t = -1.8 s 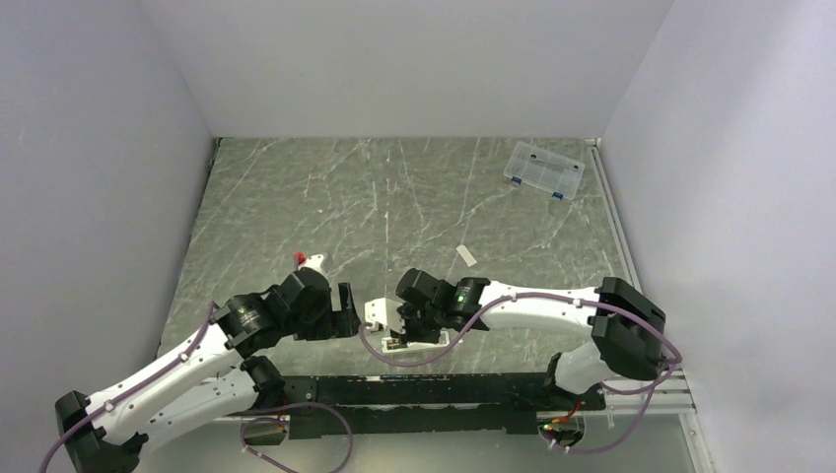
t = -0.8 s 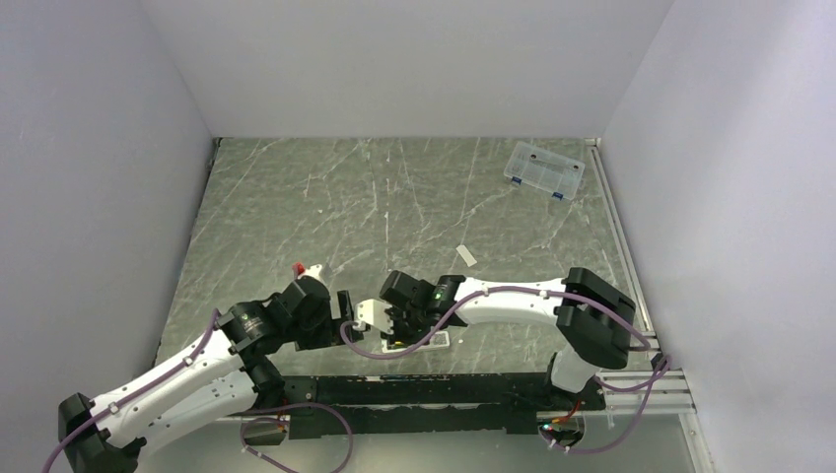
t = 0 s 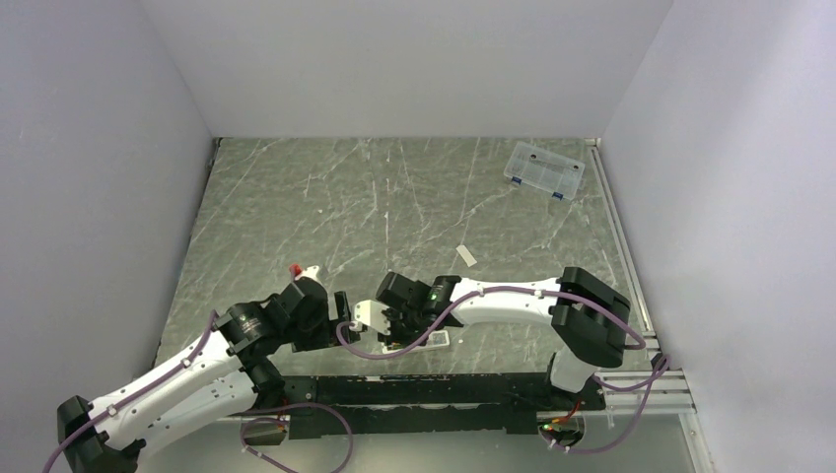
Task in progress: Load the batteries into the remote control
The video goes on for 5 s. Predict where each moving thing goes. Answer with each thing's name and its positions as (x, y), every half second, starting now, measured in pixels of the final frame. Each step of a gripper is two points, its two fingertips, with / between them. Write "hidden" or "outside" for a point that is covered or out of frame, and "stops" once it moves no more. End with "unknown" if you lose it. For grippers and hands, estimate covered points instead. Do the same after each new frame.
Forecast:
robot's left gripper: (325, 342)/(358, 336) (327, 342)/(360, 336) (340, 339)/(373, 334) (353, 342)/(382, 337) (364, 346)/(385, 341) (370, 346)/(385, 343) (375, 346)/(384, 344) stops
robot's right gripper: (404, 345)/(404, 341) (403, 343)/(403, 336) (402, 327)/(403, 321) (411, 326)/(415, 321) (410, 329)/(414, 326) (409, 335)/(414, 333) (407, 340)/(413, 338) (406, 342)/(412, 340) (407, 342)/(411, 341) (405, 342)/(408, 341) (403, 342)/(404, 342)

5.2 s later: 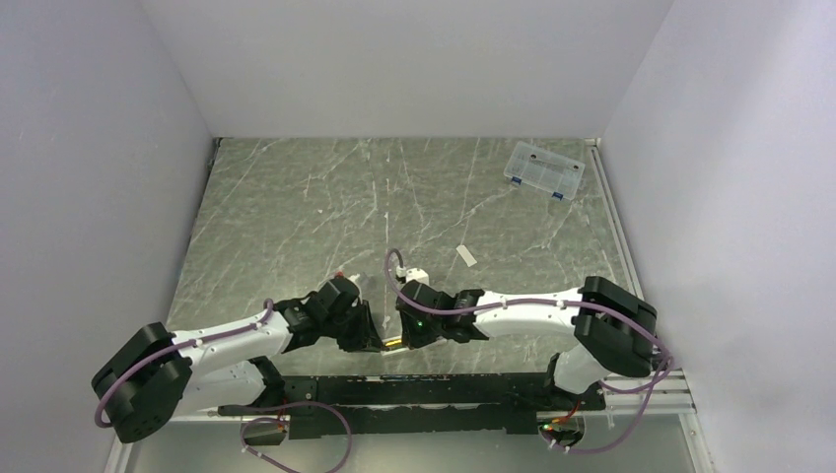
robot's left gripper: (379, 348)/(383, 347) (380, 347)/(383, 347) (379, 347)/(382, 346) (379, 344)/(383, 344) (378, 340)/(381, 339) (374, 334)/(384, 333) (370, 331)/(389, 330) (378, 333)/(390, 332) (387, 336)/(387, 336) (388, 341)/(388, 341) (389, 343)/(389, 343)
robot's right gripper: (403, 342)/(403, 342) (404, 341)/(404, 341) (403, 341)/(404, 341) (403, 341)/(404, 341) (401, 333)/(402, 333) (417, 335)/(420, 334) (433, 346)/(446, 341) (437, 347)/(444, 345) (437, 344)/(437, 344) (433, 334)/(433, 334) (419, 329)/(419, 329)

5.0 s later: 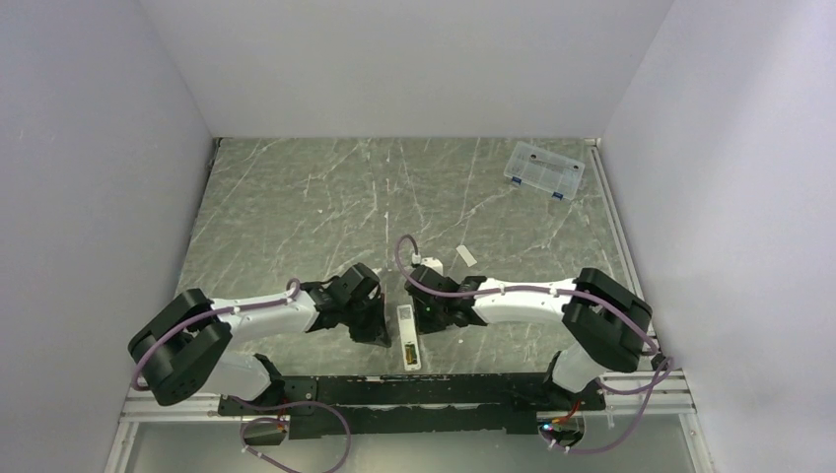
robot's left gripper: (389, 343)/(389, 343) (385, 342)/(385, 342) (374, 337)/(375, 337) (352, 312)/(372, 313) (322, 302)/(357, 307) stops
robot's right gripper: (418, 328)/(418, 328) (410, 316)/(410, 316) (431, 278)/(434, 278) (452, 256)/(463, 254) (457, 251)/(475, 248) (459, 257)/(477, 253) (460, 260)/(476, 256) (463, 259)/(473, 257) stops

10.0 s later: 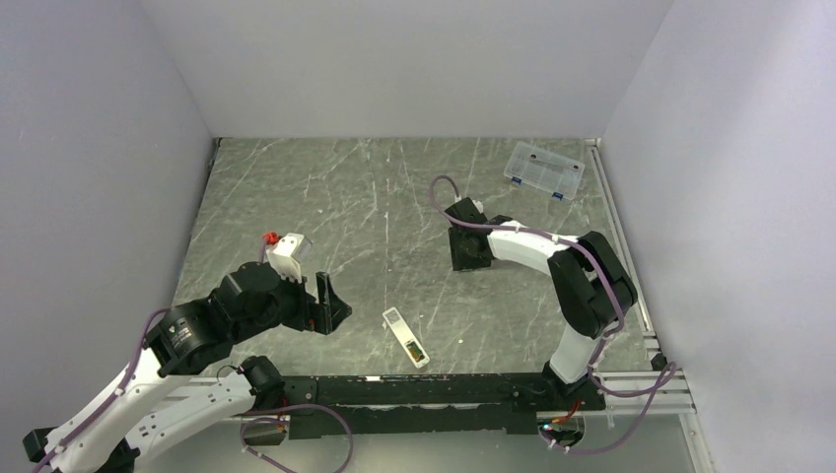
robot's right gripper: (459, 267)/(473, 266) (460, 267)/(470, 266) (461, 267)/(469, 266) (462, 269)/(470, 268) (461, 280)/(464, 279) (457, 288)/(475, 286) (458, 279)/(476, 278) (457, 275)/(472, 275) stops

